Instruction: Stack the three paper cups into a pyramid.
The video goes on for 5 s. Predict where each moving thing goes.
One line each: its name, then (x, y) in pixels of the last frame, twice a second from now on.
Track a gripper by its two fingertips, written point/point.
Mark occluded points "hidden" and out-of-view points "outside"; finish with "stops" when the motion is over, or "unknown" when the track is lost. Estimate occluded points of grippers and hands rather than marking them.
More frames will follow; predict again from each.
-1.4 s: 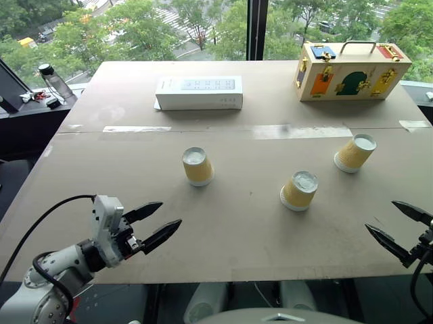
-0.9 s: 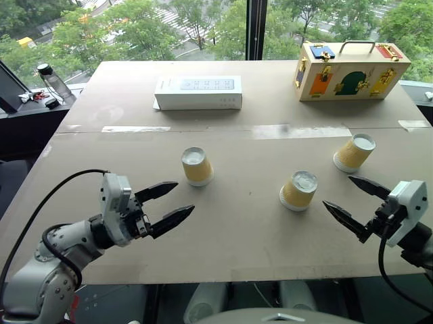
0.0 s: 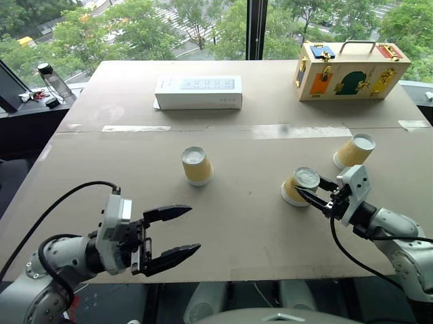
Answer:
yellow paper cup: (300, 187) (275, 167) (251, 159) (246, 158) (244, 158) stops
yellow paper cup: (354, 153) (354, 153) (352, 152) (349, 151) (348, 151) (350, 151) (345, 150) (344, 149) (347, 149) (349, 148) (335, 149)
left gripper: (192, 208)/(201, 245) (185, 205)/(198, 239) (165, 204)/(182, 232) (153, 202)/(172, 229) (149, 200)/(169, 227) (154, 195)/(174, 223) (180, 187)/(195, 219) (186, 187)/(200, 220) (188, 189)/(202, 223) (191, 190)/(204, 226) (193, 189)/(205, 228)
right gripper: (308, 173)/(295, 186) (282, 156)/(270, 169) (254, 148)/(244, 161) (251, 145)/(239, 160) (253, 142)/(239, 161) (273, 128)/(256, 155) (346, 131)/(329, 137) (355, 132)/(339, 135) (356, 132)/(340, 136) (357, 132)/(341, 136) (342, 132)/(329, 138)

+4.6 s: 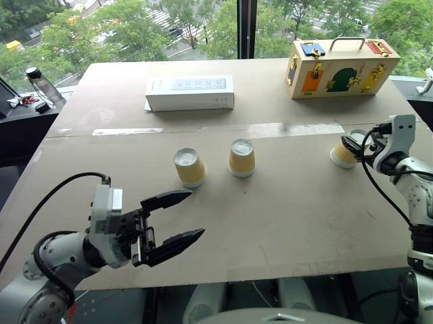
yellow paper cup: (349, 148) (320, 150) (274, 156) (272, 158) (271, 158) (270, 159) (272, 159) stops
yellow paper cup: (191, 168) (191, 168) (191, 168) (191, 168) (191, 168) (191, 168) (201, 155) (221, 125) (257, 115) (260, 128) (262, 132)
left gripper: (193, 192)/(205, 229) (188, 190)/(200, 226) (169, 195)/(183, 225) (168, 192)/(183, 221) (170, 179)/(187, 202) (172, 166)/(191, 184) (189, 144)/(208, 158) (216, 111)/(229, 125) (259, 101)/(269, 113) (264, 113)/(271, 126) (267, 113)/(276, 136)
right gripper: (357, 132)/(341, 136) (326, 133)/(313, 142) (278, 137)/(265, 153) (277, 140)/(265, 159) (283, 143)/(273, 173) (290, 146)/(280, 187) (303, 151)/(292, 196) (316, 155)/(300, 197) (334, 163)/(313, 199) (360, 180)/(331, 211) (368, 181)/(336, 211)

